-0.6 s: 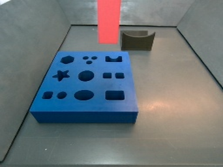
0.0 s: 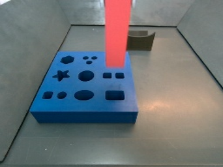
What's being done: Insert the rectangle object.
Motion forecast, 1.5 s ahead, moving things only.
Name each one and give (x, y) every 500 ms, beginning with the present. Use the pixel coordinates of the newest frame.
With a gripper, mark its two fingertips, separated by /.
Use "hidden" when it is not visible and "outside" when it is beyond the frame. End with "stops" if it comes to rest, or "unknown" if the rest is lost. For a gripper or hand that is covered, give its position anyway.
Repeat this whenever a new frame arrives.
red rectangular block: (117, 28) (117, 54) (118, 62) (119, 66)
robot gripper: (103, 7)/(133, 8) (103, 42)/(133, 43) (103, 49)/(134, 51) (105, 53)/(135, 54)

